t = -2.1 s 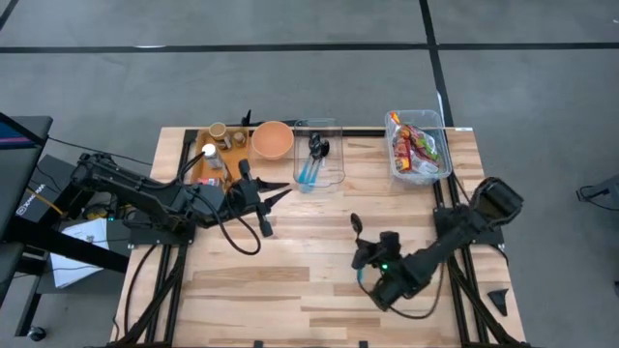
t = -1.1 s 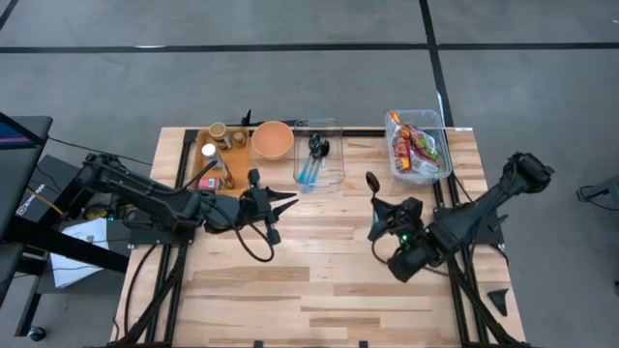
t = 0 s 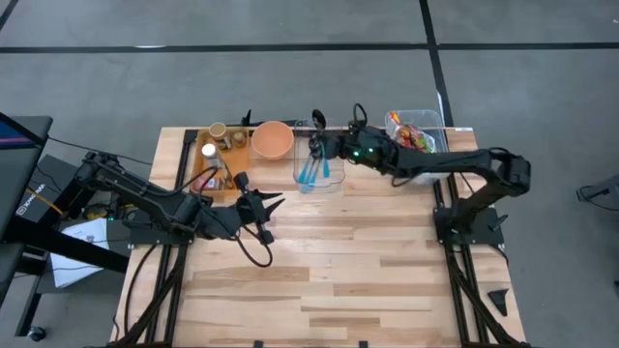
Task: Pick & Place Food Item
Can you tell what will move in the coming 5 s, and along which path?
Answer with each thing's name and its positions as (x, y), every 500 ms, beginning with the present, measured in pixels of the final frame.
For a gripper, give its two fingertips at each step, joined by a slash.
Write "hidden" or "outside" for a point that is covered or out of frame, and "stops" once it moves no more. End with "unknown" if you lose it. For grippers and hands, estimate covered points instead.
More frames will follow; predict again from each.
black spoon with blue handle: (322, 143) (315, 139) (324, 149) (330, 150) (332, 151) (333, 152) (332, 152) (331, 154) (324, 158) (318, 161) (318, 163)
robot's left gripper: (284, 194)/(286, 198) (272, 193)/(273, 196) stops
robot's right gripper: (321, 137)/(321, 137) (316, 132)/(316, 132) (327, 141)/(327, 141) (332, 144)/(332, 144) (334, 147)/(334, 147) (335, 147)/(335, 147) (333, 148)/(333, 148) (333, 149)/(333, 149) (331, 147)/(333, 148) (328, 141)/(330, 142) (321, 151)/(323, 150)

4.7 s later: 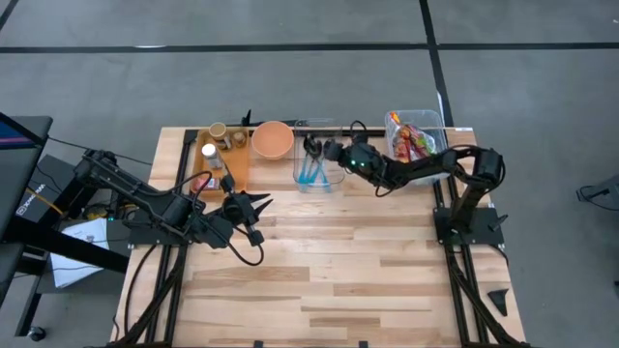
robot's left gripper: (271, 195)/(273, 198) (271, 195)/(273, 198) (269, 197)/(271, 201) (265, 219)/(265, 220) (247, 209)/(247, 209) (236, 205)/(236, 205) (237, 205)/(237, 206) (237, 203)/(237, 203) (237, 198)/(237, 199) stops
robot's right gripper: (326, 144)/(328, 145) (327, 164)/(329, 161) (343, 219)/(343, 219) (353, 233)/(353, 233) (364, 225)/(364, 225) (364, 227)/(364, 227) (364, 227)/(364, 227) (361, 212)/(361, 212) (379, 198)/(379, 198) (388, 198)/(388, 198) (385, 200)/(385, 200)

